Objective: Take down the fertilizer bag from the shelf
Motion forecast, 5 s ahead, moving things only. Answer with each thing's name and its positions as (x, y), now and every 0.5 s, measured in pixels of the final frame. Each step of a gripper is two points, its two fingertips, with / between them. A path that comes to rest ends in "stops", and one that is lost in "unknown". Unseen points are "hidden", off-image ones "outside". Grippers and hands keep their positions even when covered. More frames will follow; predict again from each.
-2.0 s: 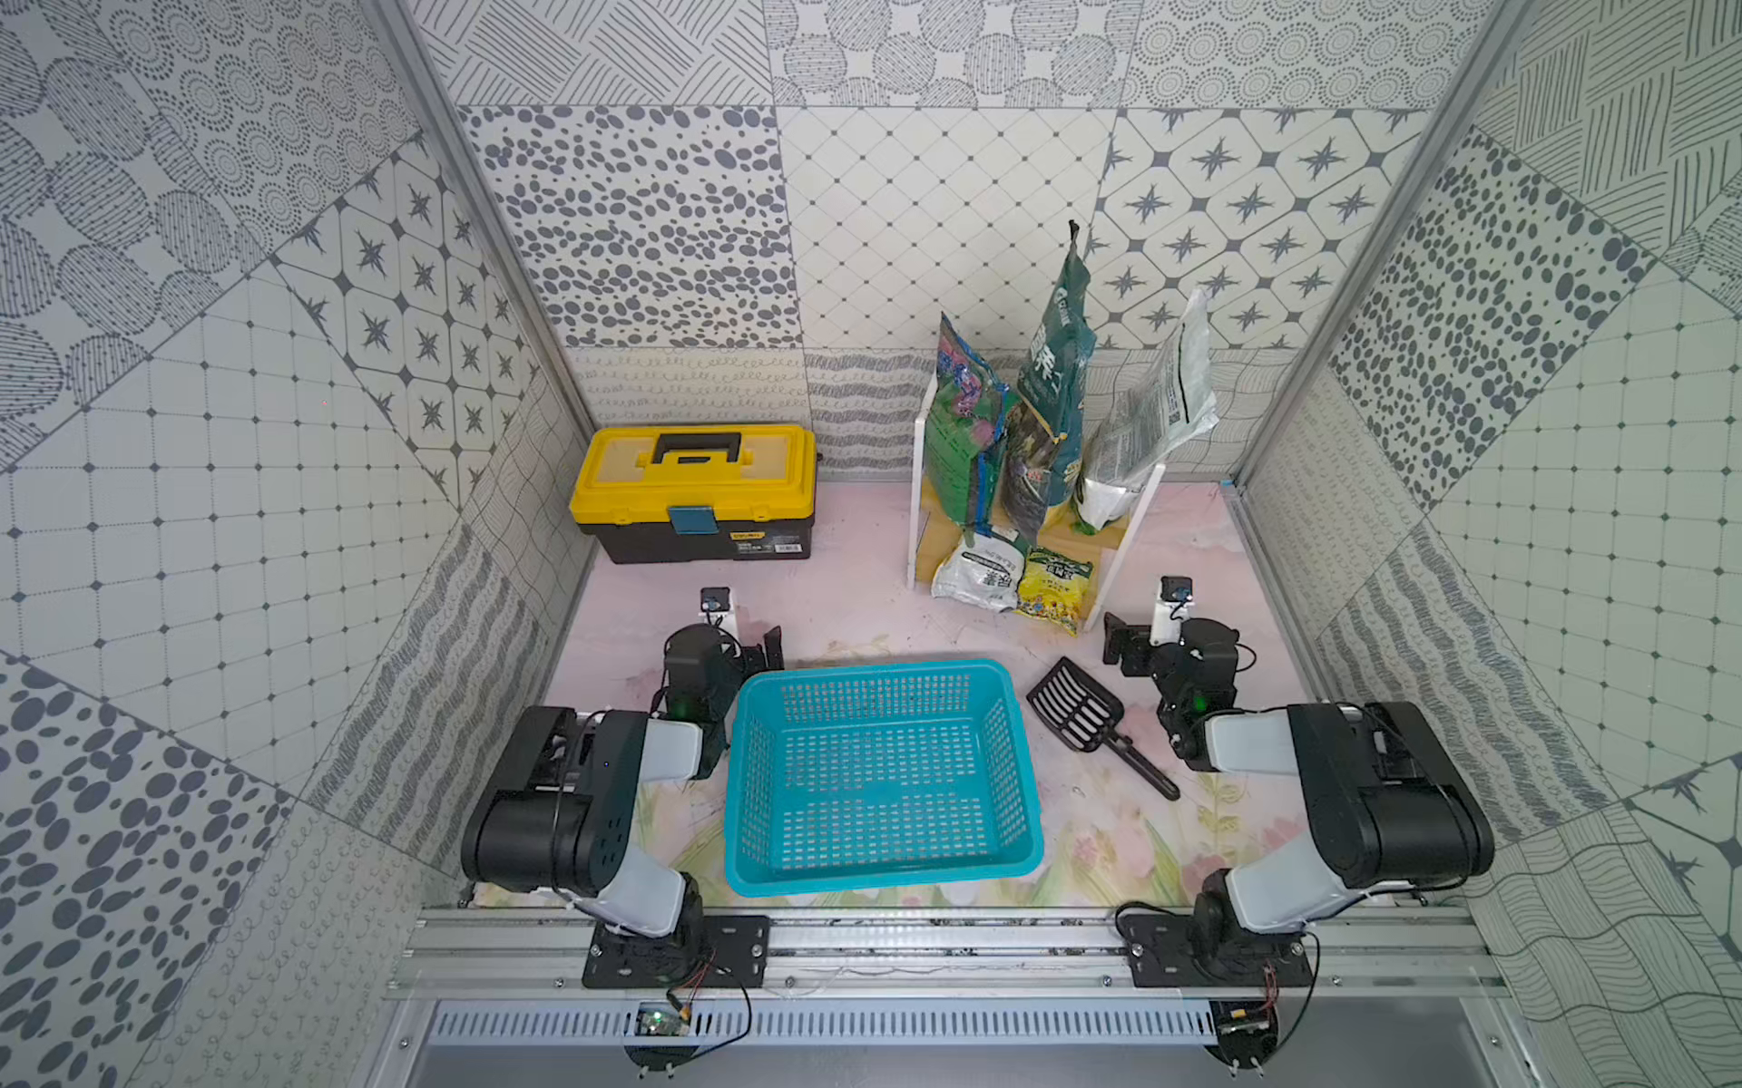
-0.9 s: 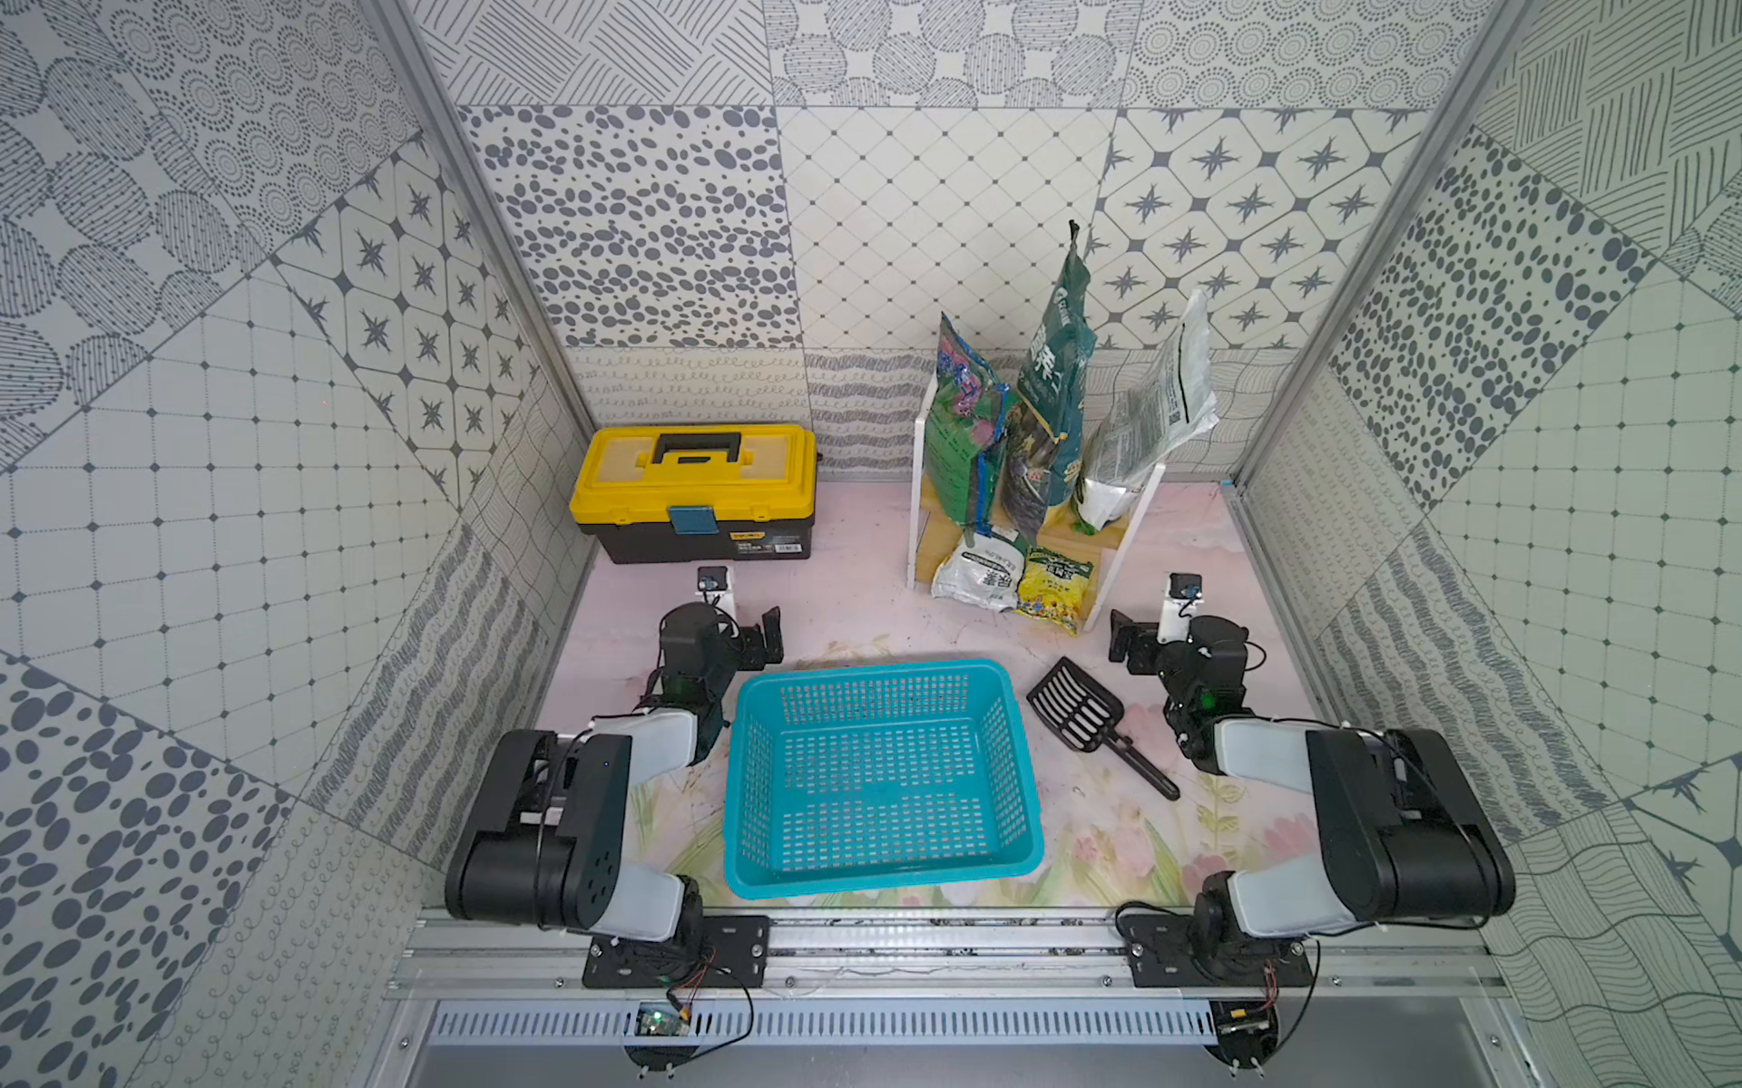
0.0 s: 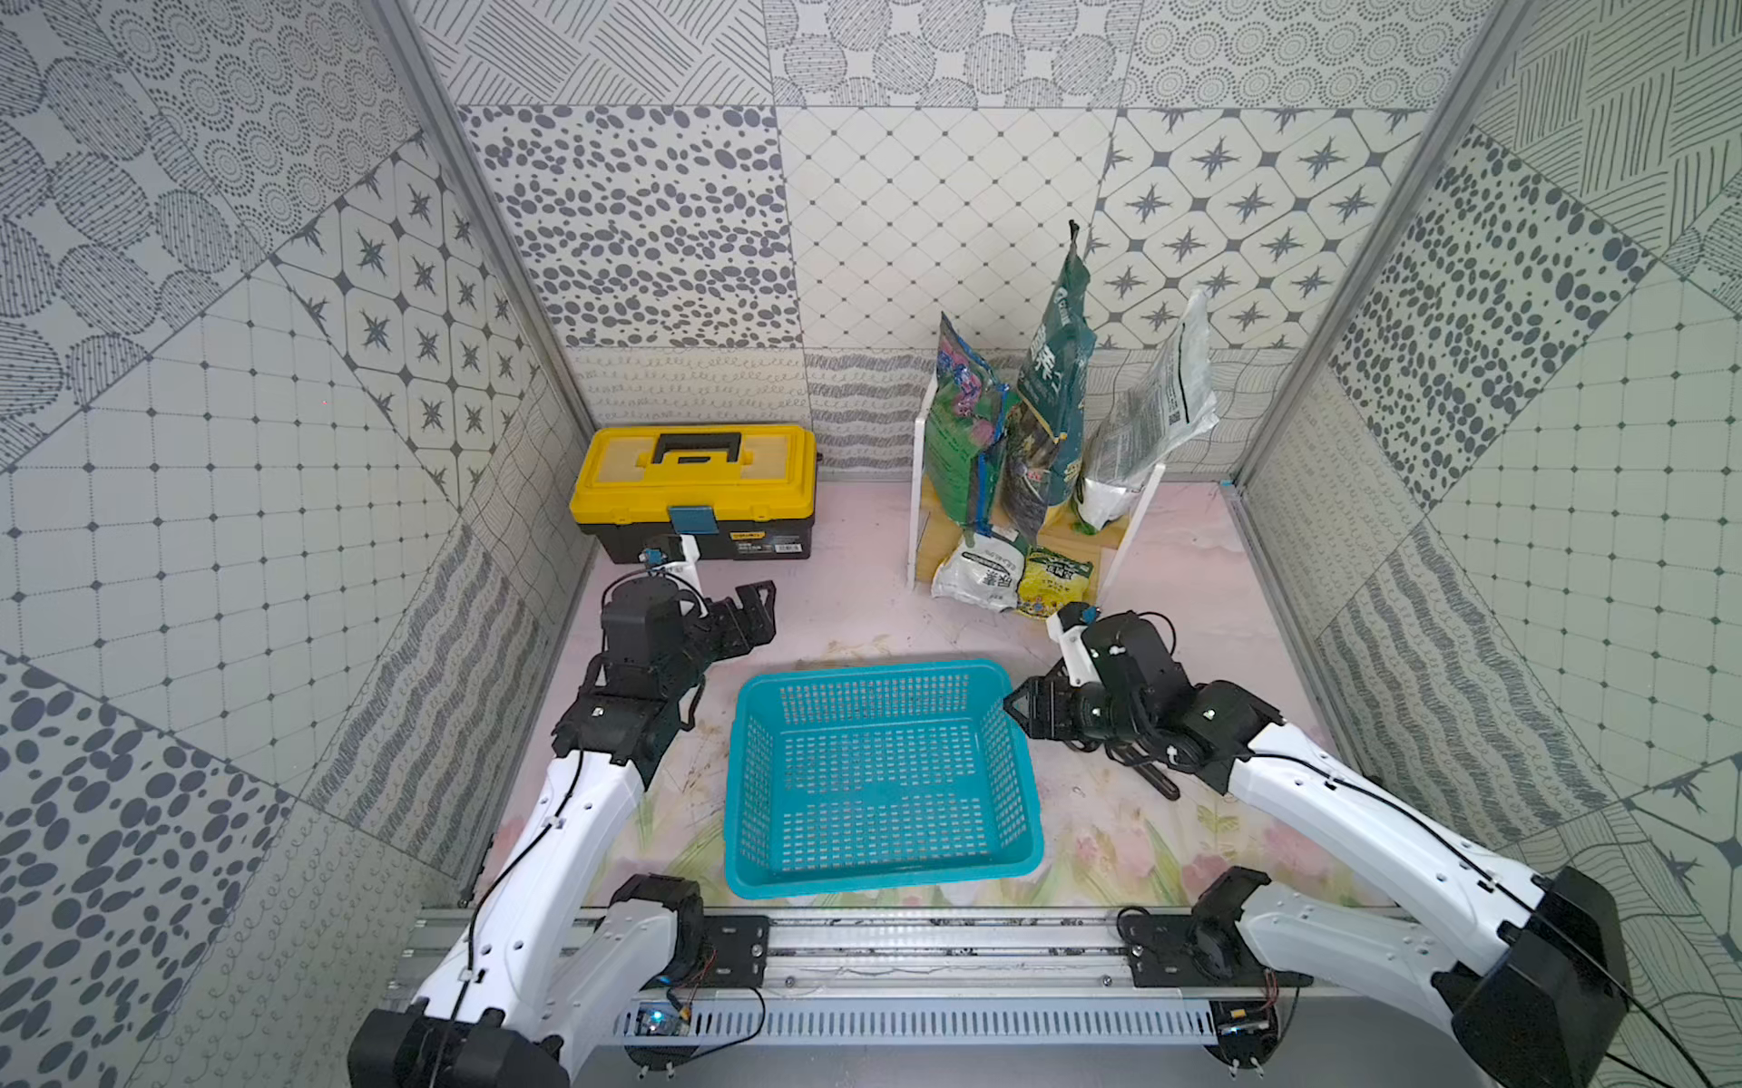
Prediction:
teal plastic basket: (882, 775) (882, 775) (857, 736) (853, 725) stops
green bag with colourful print: (966, 430) (966, 430) (966, 430) (966, 430) (966, 430) (966, 430) (967, 429) (973, 431) (989, 487) (963, 534) (876, 625)
left gripper: (773, 620)/(770, 582) (797, 653)/(797, 626) (805, 650)/(804, 626) (881, 613)/(866, 587) (980, 527)/(954, 502) (1044, 428)/(1002, 410) (1037, 432)/(1006, 417) (1025, 428)/(1014, 420) (1007, 441)/(997, 432) (966, 486)/(958, 475) (878, 597)/(872, 586)
right gripper: (1004, 707)/(1023, 683) (991, 702)/(1002, 677) (990, 690)/(998, 673) (983, 679)/(993, 657) (1025, 647)/(1045, 626) (1062, 647)/(1087, 626) (1062, 644)/(1089, 626) (1062, 642)/(1089, 625) (1061, 639)/(1088, 620) (1053, 644)/(1080, 624) (1004, 669)/(1027, 648)

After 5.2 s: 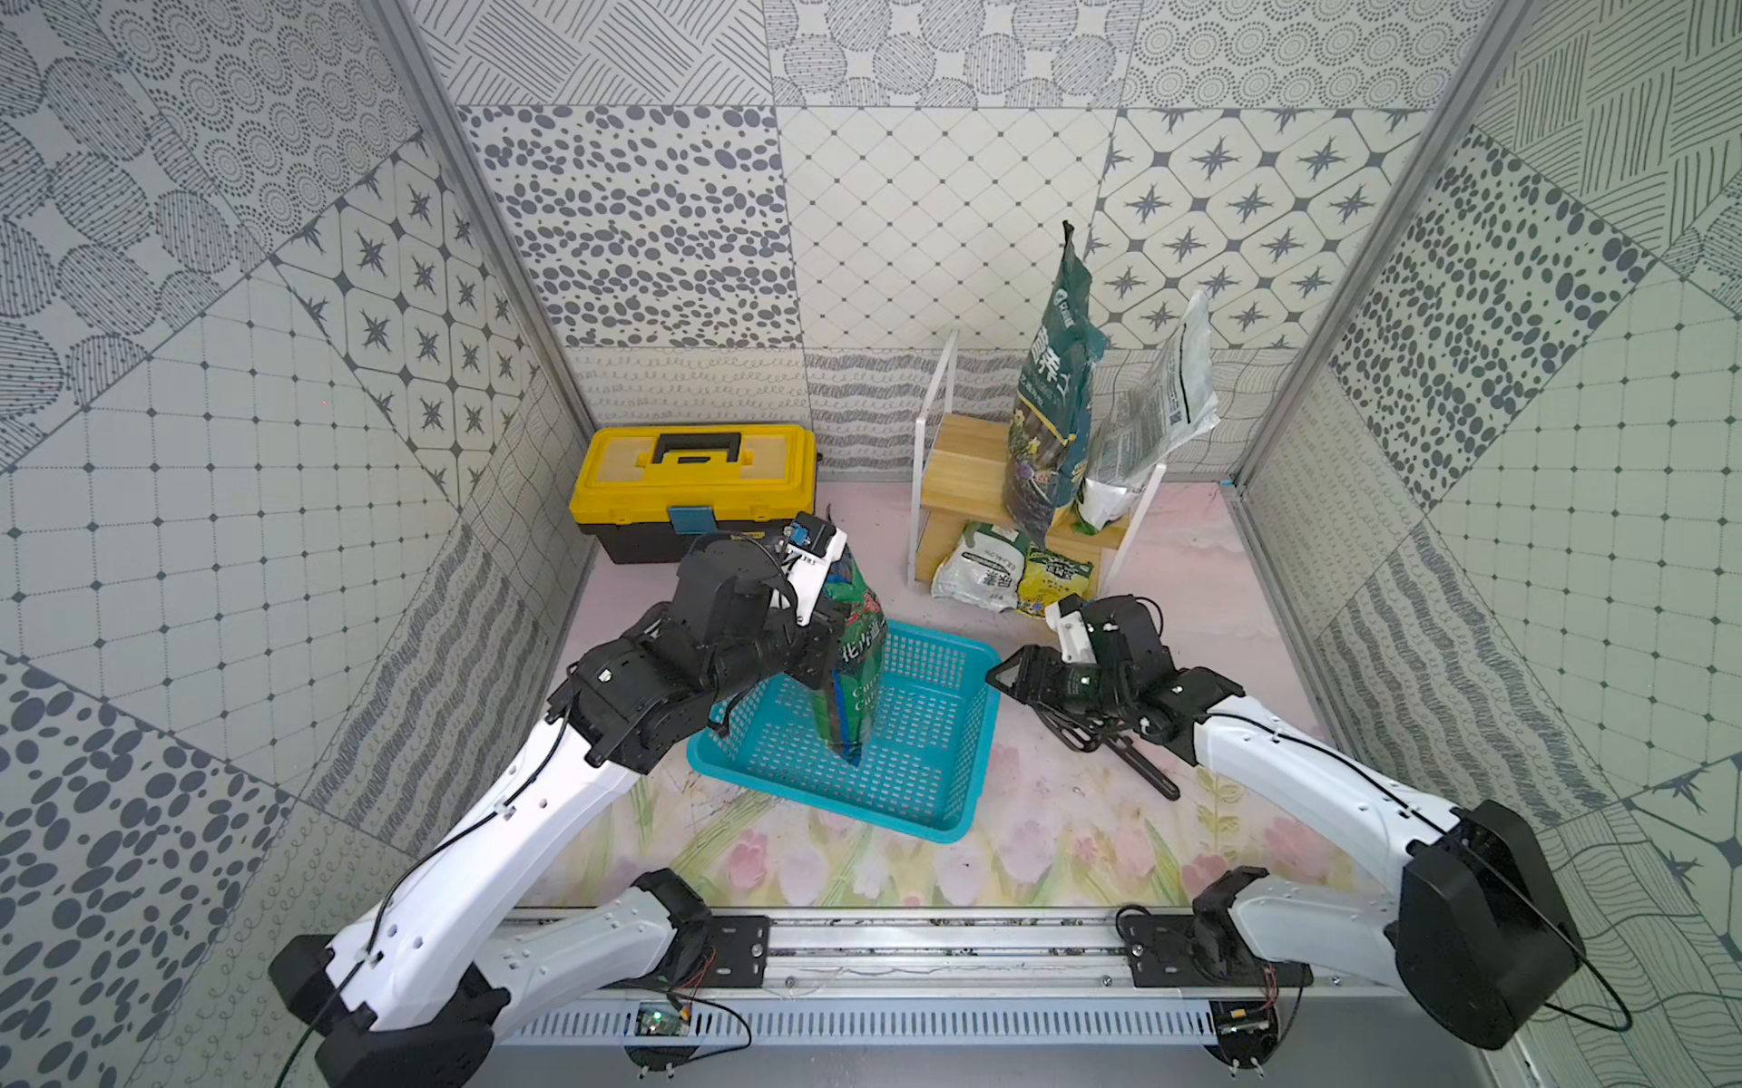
green bag with colourful print: (846, 656) (842, 660) (808, 664) (780, 671) (767, 681) (765, 689) stops
tall dark green bag: (1053, 397) (1053, 397) (1053, 397) (1053, 397) (1053, 397) (1053, 397) (1053, 397) (1053, 397) (1051, 393) (1055, 412) (1054, 514)
left gripper: (849, 634)/(844, 623) (834, 638)/(829, 627) (796, 646)/(791, 636) (759, 664)/(754, 656) (734, 681)/(729, 671) (731, 643)/(721, 614) (761, 579)/(752, 541) (851, 571)/(826, 549) (902, 610)/(854, 598) (893, 627)/(835, 615) (905, 588)/(843, 573)
right gripper: (988, 677)/(1010, 656) (984, 675)/(1003, 656) (984, 673)/(1003, 654) (985, 672)/(1004, 653) (985, 671)/(1004, 652) (982, 655)/(1004, 636) (1000, 594)/(1026, 576) (1027, 493)/(1054, 477) (1045, 429)/(1063, 417) (1061, 421)/(1070, 412) (1061, 498)/(1071, 489)

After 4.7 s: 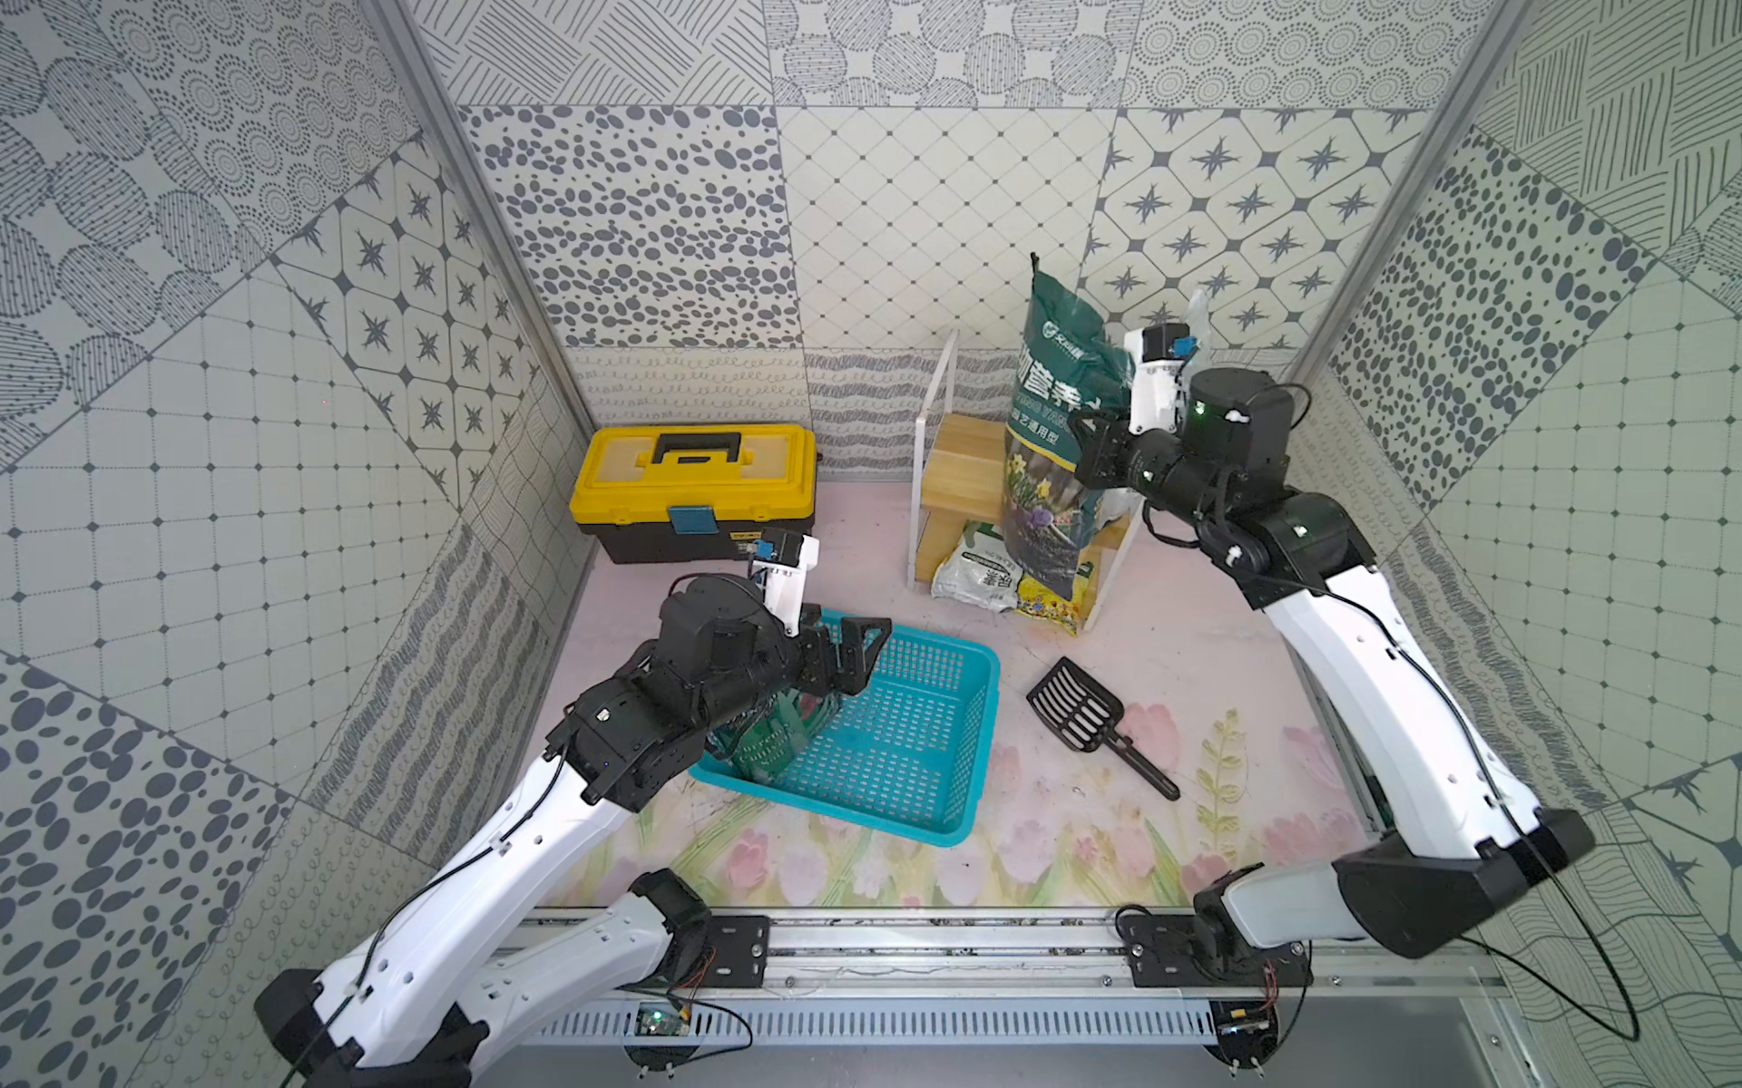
tall dark green bag: (1062, 432) (1048, 585) (1025, 588) (1004, 588) (964, 599) (909, 655) (862, 670) (845, 673) stops
left gripper: (890, 626)/(830, 615) (917, 555)/(855, 536) (931, 528)/(894, 515) (945, 502)/(933, 495) (911, 529)/(906, 521) (885, 568)/(877, 560) (854, 580)/(846, 572) (841, 549)/(823, 543) (837, 503)/(798, 501) (839, 491)/(781, 494) (874, 567)/(817, 561)
right gripper: (1067, 424)/(1075, 416) (1056, 563)/(1067, 552) (1035, 571)/(1046, 562) (1014, 580)/(1025, 572) (977, 594)/(986, 586) (903, 638)/(912, 630) (844, 658)/(852, 650) (831, 664)/(848, 646) (852, 646)/(882, 617) (943, 567)/(978, 546) (1078, 536)/(1113, 521)

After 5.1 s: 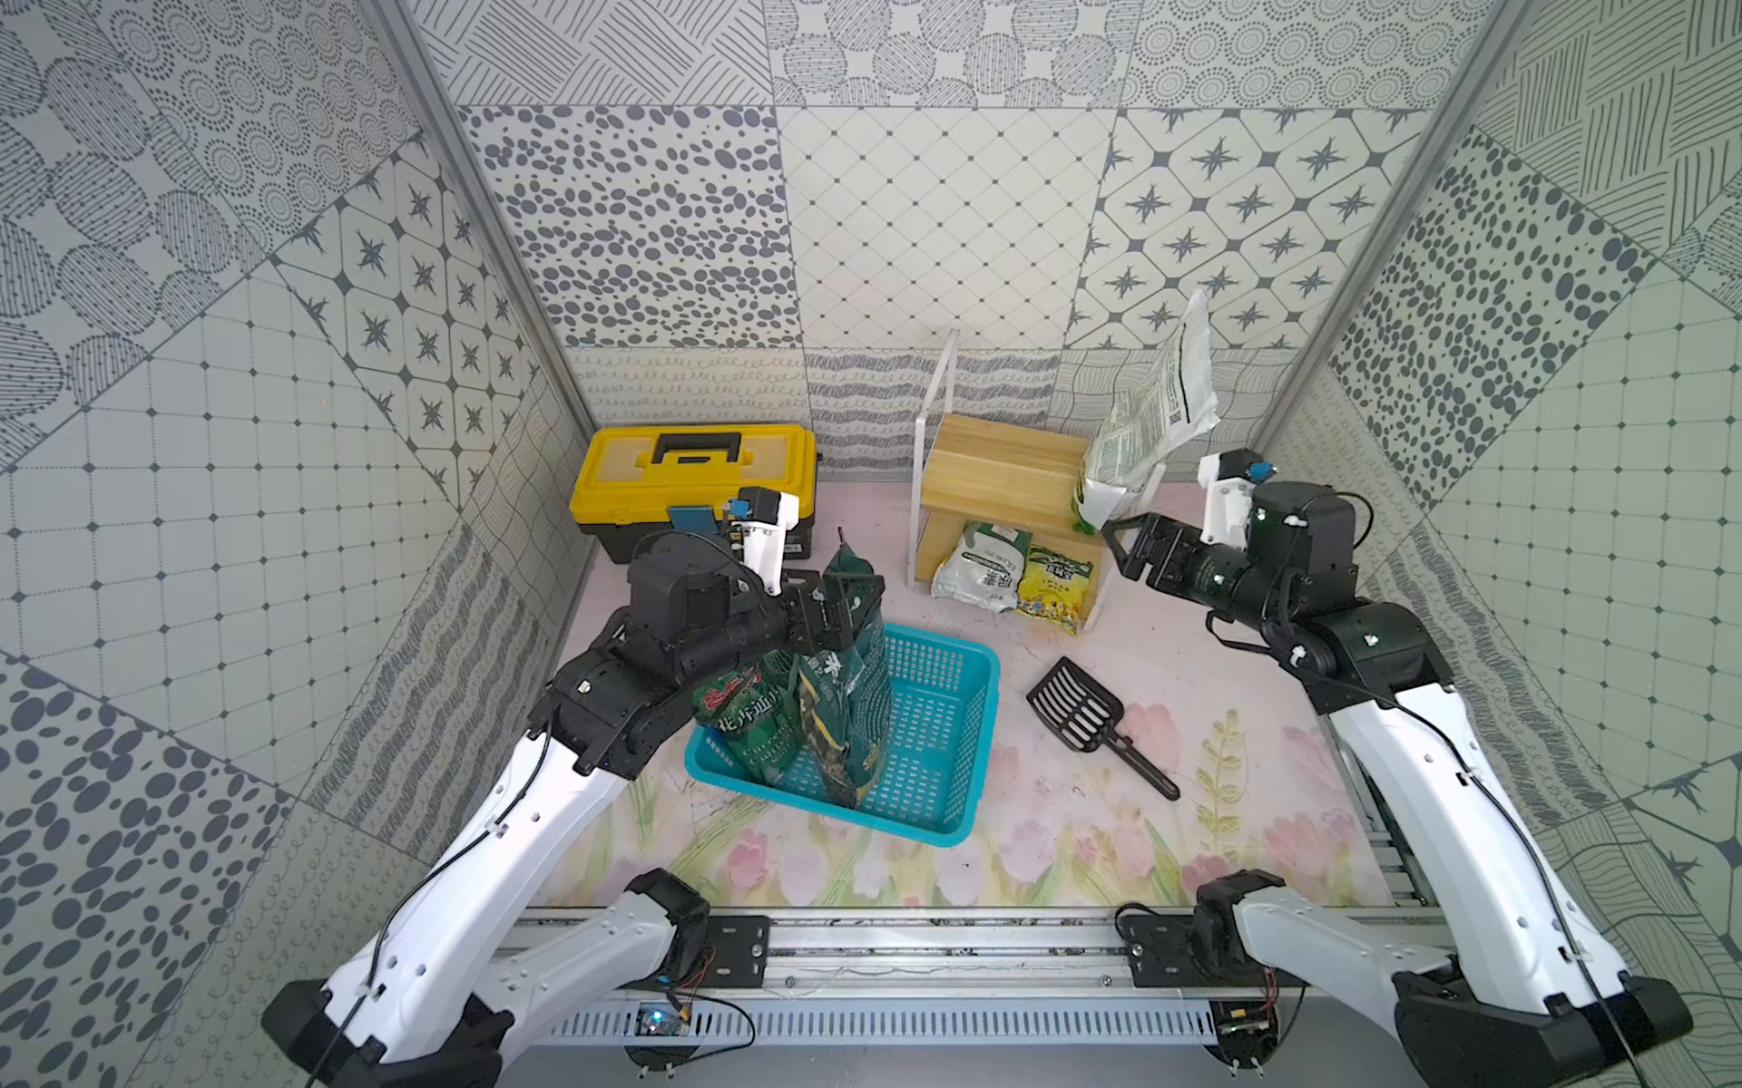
large silvery white bag: (1149, 422) (1149, 422) (1138, 424) (1114, 436) (1071, 483) (993, 601) (950, 634) (909, 685) (909, 724) stops
left gripper: (882, 585)/(825, 577) (871, 615)/(817, 607) (855, 623)/(803, 615) (848, 619)/(799, 611) (855, 614)/(806, 606) (855, 609)/(806, 601) (841, 607)/(792, 601) stops
right gripper: (1105, 530)/(1140, 517) (1135, 424)/(1176, 413) (1151, 430)/(1162, 422) (1128, 425)/(1136, 417) (1076, 456)/(1084, 450) (1013, 544)/(1021, 536) (953, 607)/(961, 598) (887, 650)/(896, 642) (871, 650)/(893, 631) (944, 588)/(969, 571) (936, 715)/(945, 691)

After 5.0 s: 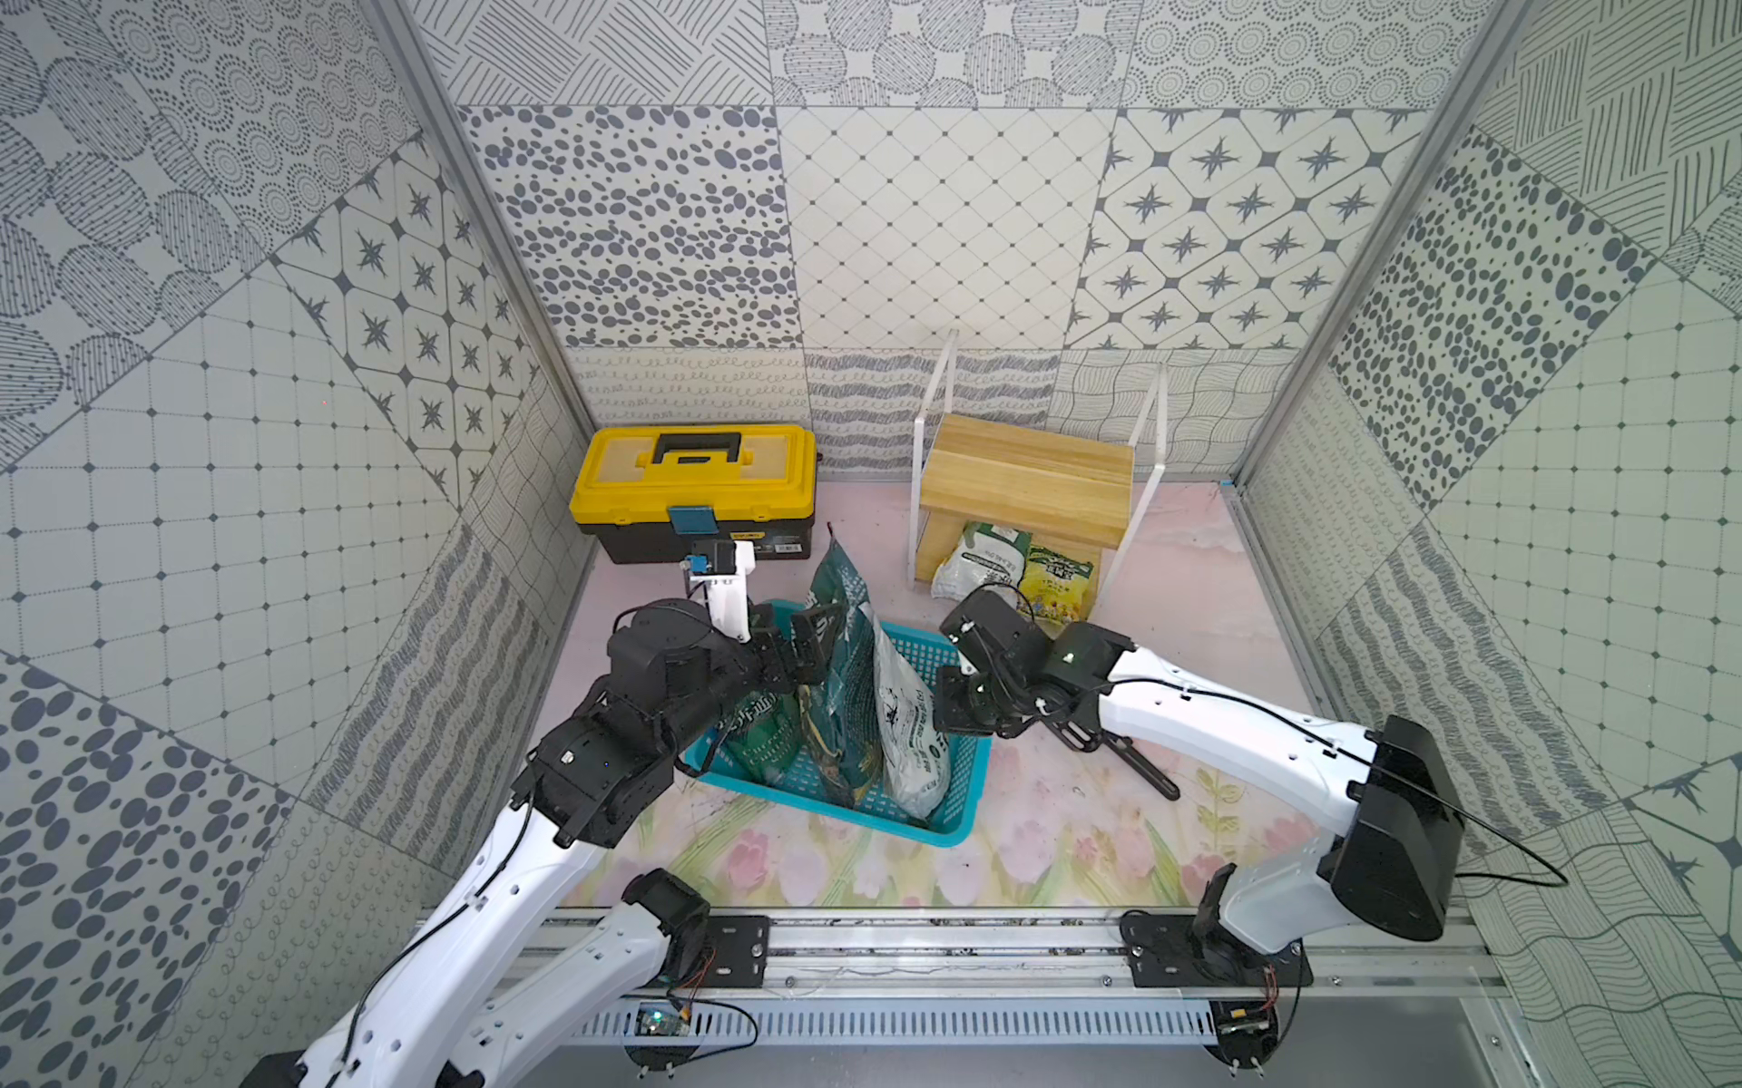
left gripper: (838, 612)/(789, 607) (832, 618)/(783, 612) (824, 622)/(775, 617) (816, 616)/(767, 613) (808, 609)/(759, 606) (808, 607)/(759, 604) (808, 607)/(759, 604) (803, 607)/(754, 604) (803, 598)/(754, 596) (814, 563)/(759, 563) (904, 555)/(833, 536)
right gripper: (936, 715)/(945, 691) (930, 740)/(935, 718) (915, 739)/(920, 718) (917, 731)/(922, 709) (919, 708)/(924, 686) (911, 702)/(917, 681) (906, 743)/(911, 721) (902, 745)/(907, 723) (915, 707)/(920, 685) (980, 704)/(991, 691) (964, 762)/(972, 751)

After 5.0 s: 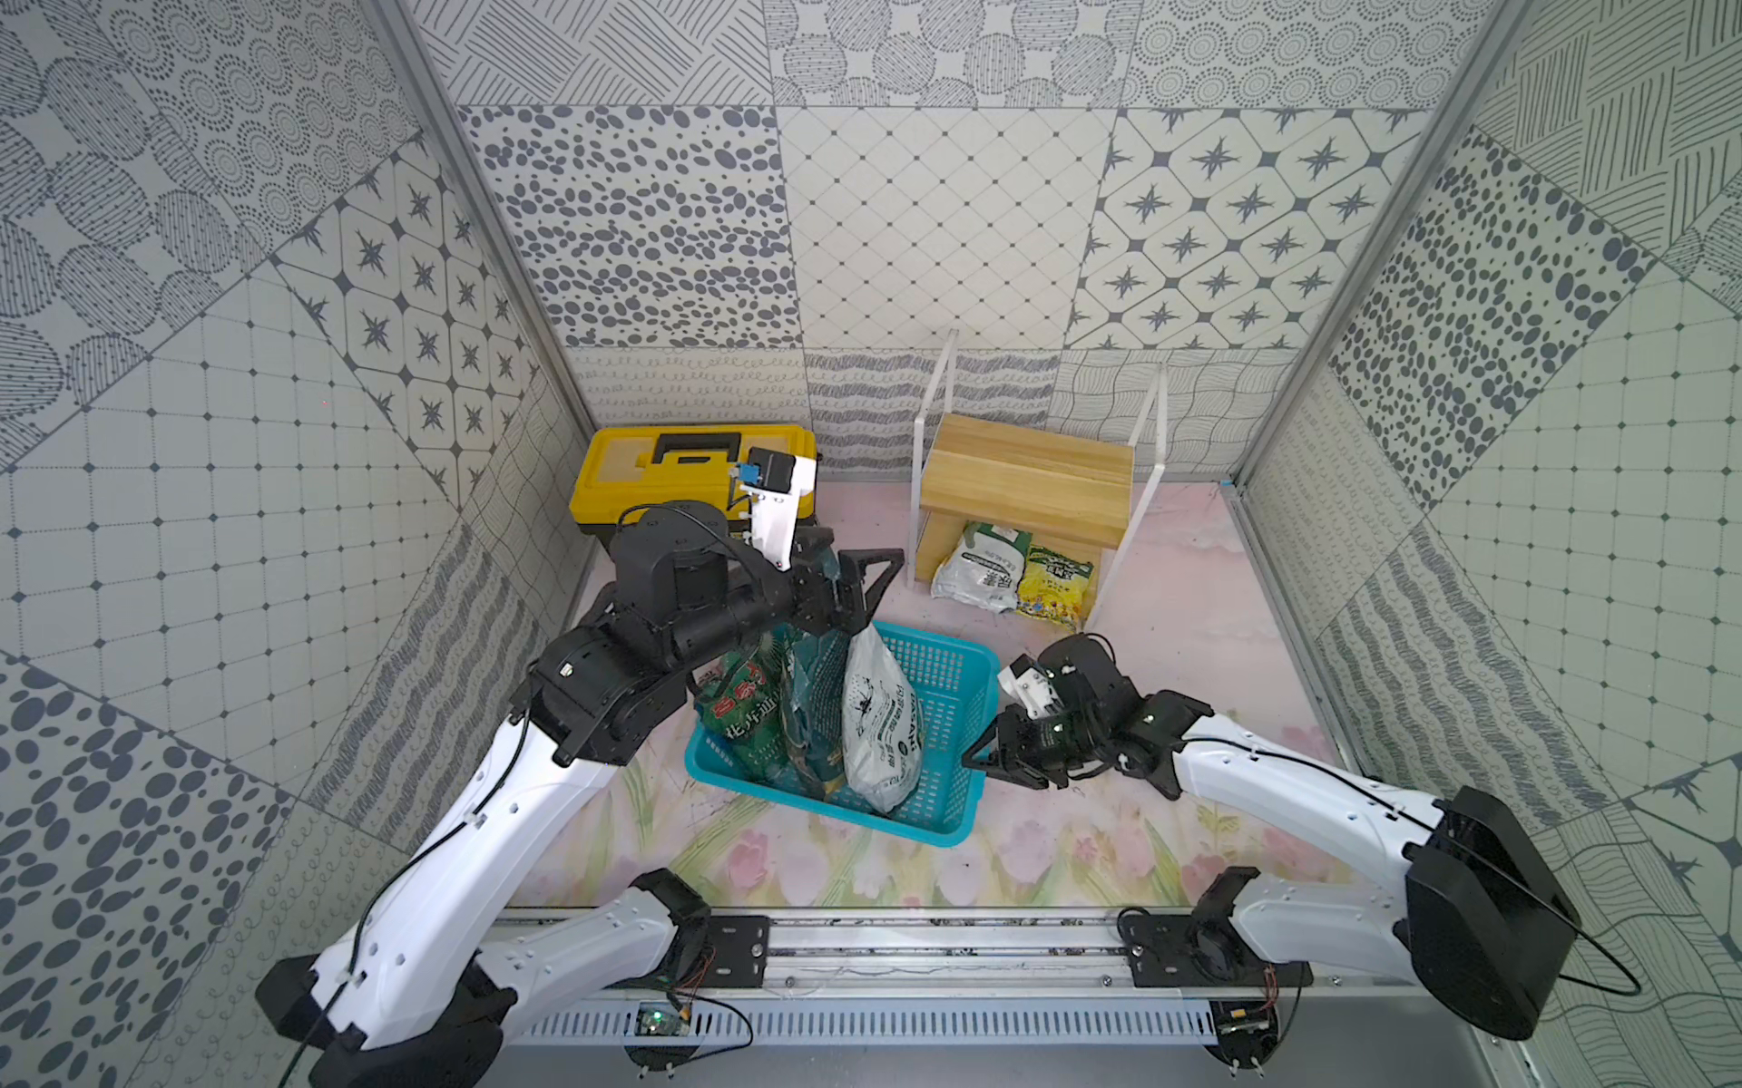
teal plastic basket: (849, 724) (806, 708) (787, 702) stops
green bag with colourful print: (746, 694) (707, 690) (689, 688) stops
tall dark green bag: (817, 672) (774, 664) (754, 661) stops
large silvery white bag: (879, 718) (836, 706) (817, 702) stops
left gripper: (904, 555)/(833, 536) (909, 582)/(841, 561) (899, 597)/(830, 578) (887, 603)/(816, 584) (882, 597)/(812, 582) (882, 590)/(813, 575) (881, 585)/(813, 572) (877, 585)/(809, 574) (869, 585)/(798, 574) stops
right gripper: (964, 762)/(972, 751) (919, 742)/(927, 731) (912, 692)/(925, 677) (970, 654)/(988, 642) (970, 644)/(992, 633) (966, 619)/(990, 608) (964, 603)/(987, 593) (964, 599)/(975, 593) (956, 586)/(967, 580) (973, 549)/(982, 541) (974, 553)/(980, 545)

